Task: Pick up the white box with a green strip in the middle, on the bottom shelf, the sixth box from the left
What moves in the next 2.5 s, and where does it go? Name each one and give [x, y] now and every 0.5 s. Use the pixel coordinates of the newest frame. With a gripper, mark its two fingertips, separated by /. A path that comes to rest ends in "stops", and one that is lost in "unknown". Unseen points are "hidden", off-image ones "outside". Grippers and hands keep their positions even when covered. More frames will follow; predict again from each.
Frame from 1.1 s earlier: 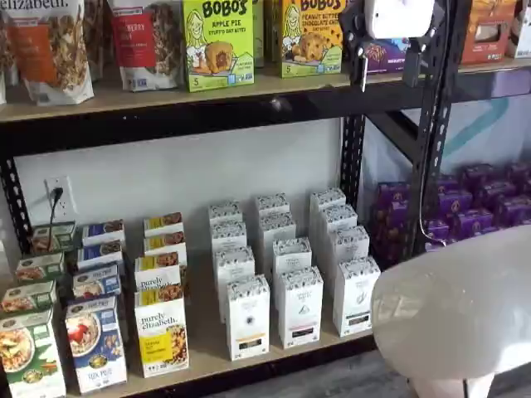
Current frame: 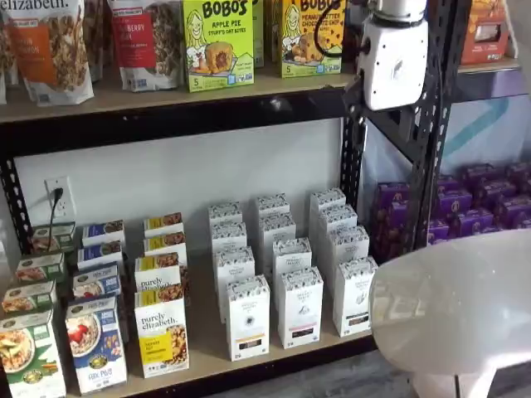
robot gripper: [362, 151]/[405, 142] [354, 187]/[395, 178] [346, 224]/[384, 215] [342, 252]/[378, 244] [342, 269]/[377, 260] [331, 273]/[366, 267]

